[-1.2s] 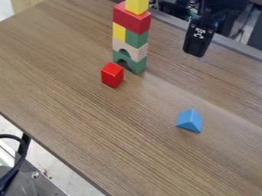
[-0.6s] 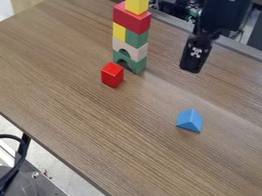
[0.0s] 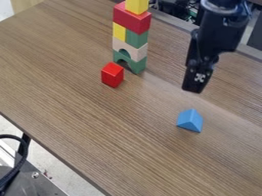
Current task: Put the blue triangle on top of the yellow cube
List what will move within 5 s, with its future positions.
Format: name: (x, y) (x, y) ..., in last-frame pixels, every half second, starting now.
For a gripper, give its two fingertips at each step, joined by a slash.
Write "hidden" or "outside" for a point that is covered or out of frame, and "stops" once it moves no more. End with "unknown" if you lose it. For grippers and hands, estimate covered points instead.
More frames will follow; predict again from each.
blue triangle block: (190, 121) (190, 121) (190, 121) (190, 121) (190, 124) (189, 115) (197, 58) hidden hidden hidden hidden
black robot gripper: (192, 90)/(198, 70) (192, 106)/(199, 84) (192, 118)/(199, 96) (193, 124)/(199, 103) (186, 133)/(193, 115) (180, 121)/(189, 108) (183, 61)/(196, 49) outside outside outside outside

